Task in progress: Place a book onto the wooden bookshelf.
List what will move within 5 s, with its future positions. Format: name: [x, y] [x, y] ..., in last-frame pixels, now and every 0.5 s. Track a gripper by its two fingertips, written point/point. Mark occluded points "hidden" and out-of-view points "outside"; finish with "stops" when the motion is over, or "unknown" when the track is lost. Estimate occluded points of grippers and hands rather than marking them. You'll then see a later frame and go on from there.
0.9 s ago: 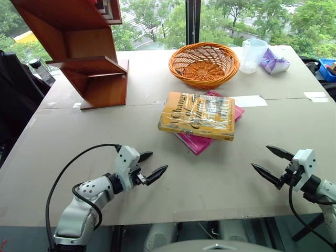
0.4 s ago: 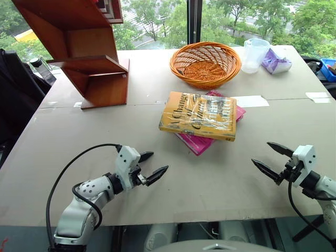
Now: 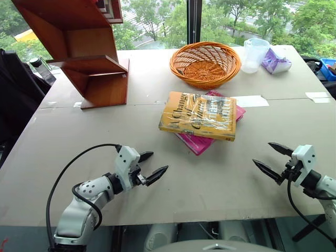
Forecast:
yellow book: [198, 115] [198, 115] [196, 115] [183, 111] [179, 110] [182, 109] [185, 109] [164, 75] [135, 45] [77, 41] [71, 40]
left gripper: [153, 153]/[169, 166] [151, 136]/[163, 154] [151, 132]/[162, 153] [141, 131]/[154, 149] [142, 130]/[156, 132] [161, 123]/[163, 111] [169, 115]/[171, 104] [149, 89]/[150, 79] [124, 63]/[127, 50] [63, 54]/[56, 36] [68, 44]/[60, 26]
right gripper: [268, 143]/[253, 160] [269, 128]/[259, 135] [239, 126]/[236, 130] [216, 123]/[214, 125] [228, 121]/[223, 128] [236, 109]/[223, 135] [238, 106]/[223, 133] [241, 104]/[227, 132] [254, 68]/[243, 98] [242, 61]/[234, 92] [239, 62]/[230, 88]

